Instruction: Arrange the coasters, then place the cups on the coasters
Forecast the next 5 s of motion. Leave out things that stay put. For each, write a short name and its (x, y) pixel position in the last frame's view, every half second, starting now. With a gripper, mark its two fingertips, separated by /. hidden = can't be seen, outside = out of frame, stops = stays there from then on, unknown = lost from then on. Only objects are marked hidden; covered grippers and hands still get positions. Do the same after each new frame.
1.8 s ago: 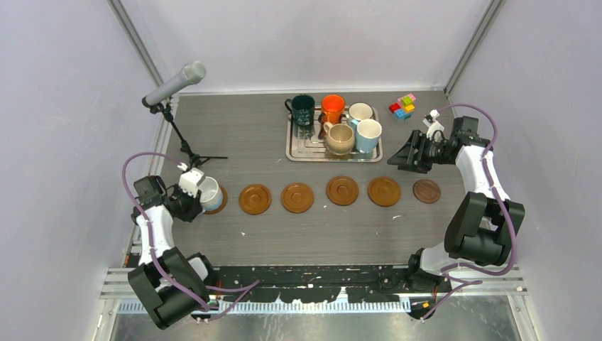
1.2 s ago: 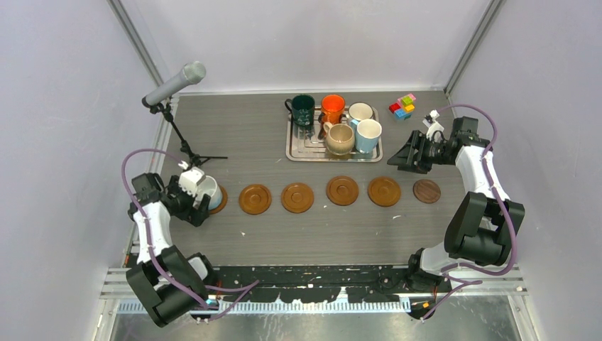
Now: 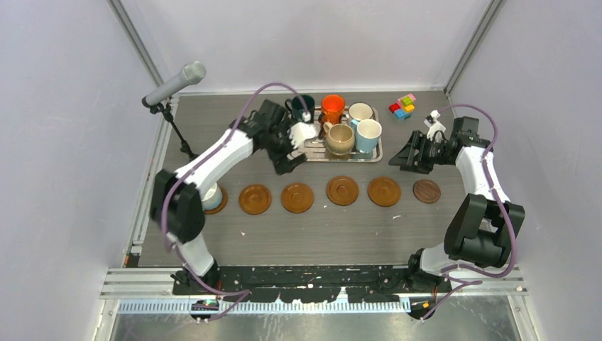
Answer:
dark green mug: (302, 110) (302, 110) (302, 110) (302, 110) (305, 112) (309, 114) (309, 114) (309, 116) (306, 121) (290, 123) (255, 144)
robot's left gripper: (282, 146)/(291, 170) (290, 107)/(295, 131) (291, 101)/(293, 124) (292, 96)/(292, 120) (294, 100)/(293, 123) (291, 107)/(292, 128) (291, 105)/(294, 126) (298, 117)/(299, 128) (297, 123)/(299, 126) (276, 138)/(279, 140) (241, 158)/(245, 160)

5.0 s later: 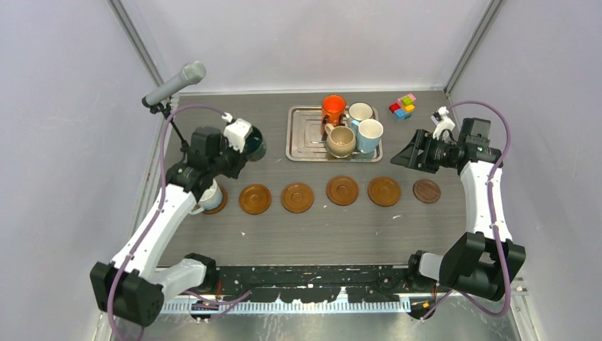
dark green mug: (252, 146) (248, 186) (251, 188) stops
robot's left gripper: (240, 161)/(244, 163) (236, 200)/(239, 202) (239, 201)/(243, 202) (241, 204)/(244, 206) (240, 196)/(249, 201) (233, 176)/(252, 194) (280, 134)/(291, 153) (315, 129)/(312, 150) (322, 126)/(315, 148) (331, 123)/(322, 145) (332, 125)/(323, 146)

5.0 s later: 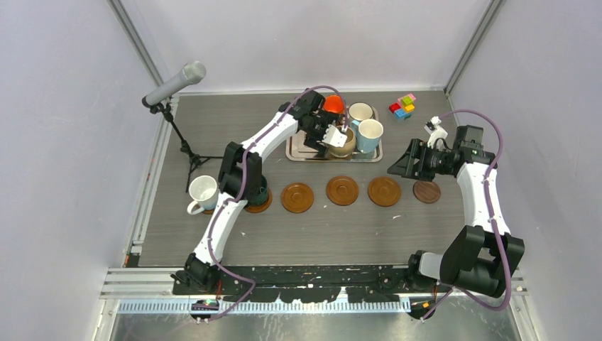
round beige mug: (341, 141) (343, 142) (343, 143) (343, 144) (332, 143) (310, 152) (293, 184) (298, 185) (299, 188) stops
robot's left gripper: (332, 125)/(323, 146) (328, 133)/(323, 148) (331, 132)/(328, 146) (329, 141)/(328, 147) (318, 146)/(319, 150) (292, 155)/(295, 159) (276, 193)/(279, 196) (281, 195)/(285, 198) (282, 198)/(286, 201) (280, 196)/(288, 205) (273, 193)/(291, 212)

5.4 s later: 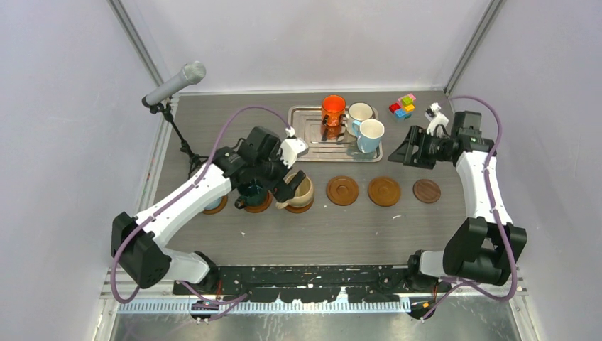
orange mug: (333, 109) (333, 109) (333, 109) (332, 113) (330, 116) (334, 127) (334, 135) stops
robot's left gripper: (276, 174)/(294, 195) (260, 154)/(283, 170) (249, 153)/(275, 165) (249, 153)/(275, 165) (249, 153)/(275, 164) (249, 153)/(275, 164) (249, 153)/(276, 163) (249, 153)/(276, 164) (262, 145)/(287, 158) (304, 128)/(324, 141) (314, 141)/(331, 152)
robot's right gripper: (389, 158)/(402, 162) (338, 122)/(358, 122) (314, 123)/(331, 122) (315, 117)/(330, 118) (322, 120)/(325, 120) (329, 134)/(330, 134) (324, 142)/(330, 144) (319, 138)/(332, 141) (320, 145)/(340, 148) (377, 123)/(400, 130) (402, 145)/(422, 156)

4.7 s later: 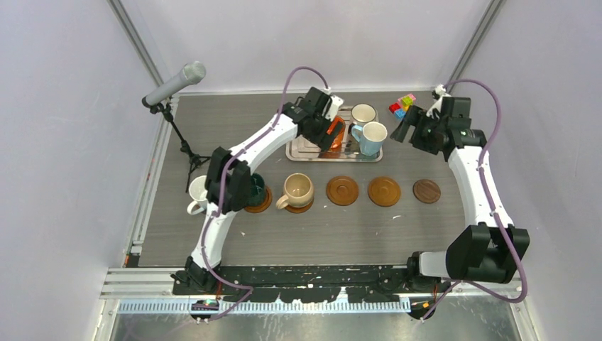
orange mug: (332, 133) (333, 134) (333, 134) (332, 139) (343, 155) (345, 178) stops
robot's left gripper: (311, 135)/(329, 147) (316, 139)/(329, 149) (321, 143)/(324, 145) (314, 143)/(317, 146) (330, 176)/(332, 178) (329, 185)/(331, 188) (329, 191)/(332, 193) (328, 191)/(336, 198) (325, 175)/(342, 197) (335, 122)/(338, 149) (348, 124)/(344, 150)
robot's right gripper: (391, 136)/(413, 144) (403, 146)/(422, 157) stops

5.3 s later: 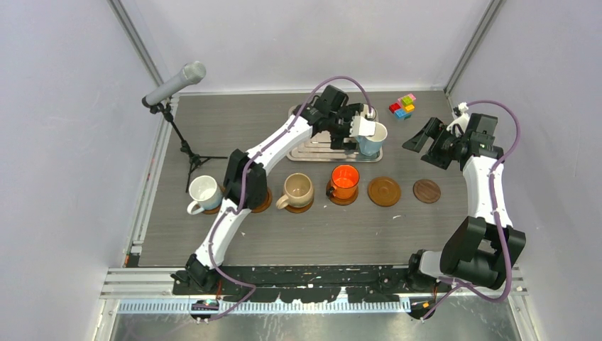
light blue mug: (372, 138) (372, 138) (372, 138) (372, 139) (372, 141) (373, 142) (372, 143) (371, 139) (376, 126) (384, 141) (388, 151)
robot's left gripper: (354, 120)/(350, 146) (357, 120)/(354, 145) (358, 126)/(355, 143) (359, 128)/(357, 142) (360, 135)/(359, 143) (361, 137)/(360, 144) (362, 140)/(361, 144) (357, 144)/(358, 147) (363, 128)/(365, 131) (383, 152)/(385, 156) (367, 169)/(369, 172)
robot's right gripper: (404, 145)/(421, 157) (404, 146)/(421, 157) (405, 146)/(422, 158) (406, 146)/(422, 158) (406, 146)/(423, 158) (407, 146)/(424, 159) (408, 147)/(425, 159) (409, 146)/(425, 159) (415, 145)/(431, 160) (426, 143)/(440, 160) (426, 143)/(440, 160)

